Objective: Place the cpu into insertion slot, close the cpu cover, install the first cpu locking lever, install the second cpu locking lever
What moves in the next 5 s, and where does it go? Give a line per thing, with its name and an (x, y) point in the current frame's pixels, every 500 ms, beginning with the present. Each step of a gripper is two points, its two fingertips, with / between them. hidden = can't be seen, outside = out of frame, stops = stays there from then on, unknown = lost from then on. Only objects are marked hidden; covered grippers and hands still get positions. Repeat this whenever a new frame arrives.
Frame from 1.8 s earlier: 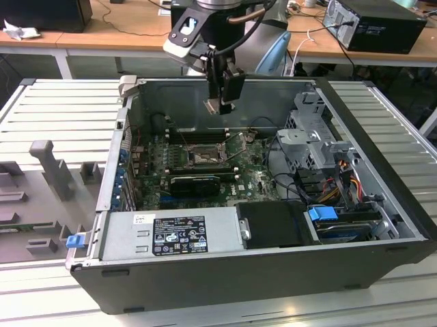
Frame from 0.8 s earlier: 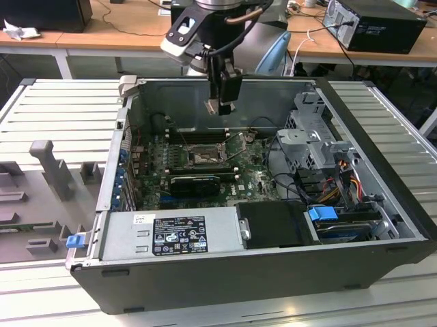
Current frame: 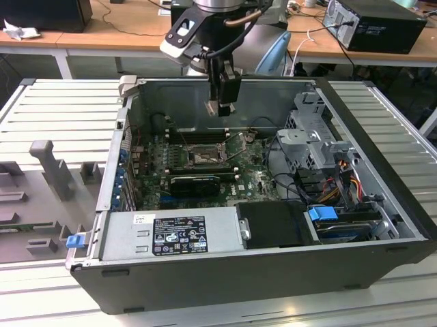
silver square CPU chip: (220, 108) (220, 109) (220, 110) (220, 111) (220, 111) (220, 112) (220, 113) (219, 115) (219, 117) (219, 119) (218, 121)
gripper: (223, 117)/(217, 103) (223, 118)/(217, 104) (223, 119)/(217, 105) (223, 120)/(217, 106) (223, 120)/(217, 106) (222, 121)/(217, 107) (222, 122)/(217, 109) (222, 125)/(217, 111) (222, 126)/(217, 112) (222, 128)/(217, 114) (221, 131)/(216, 117)

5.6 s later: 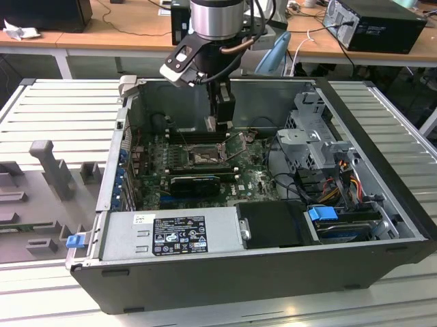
silver square CPU chip: (218, 124) (218, 125) (218, 126) (218, 127) (218, 128) (218, 129) (218, 130) (218, 131) (218, 133) stops
gripper: (221, 133)/(216, 119) (221, 134)/(216, 120) (221, 135)/(216, 121) (220, 136)/(216, 122) (220, 137)/(216, 123) (220, 138)/(216, 124) (220, 139)/(216, 125) (220, 140)/(216, 126) (219, 142)/(216, 127) stops

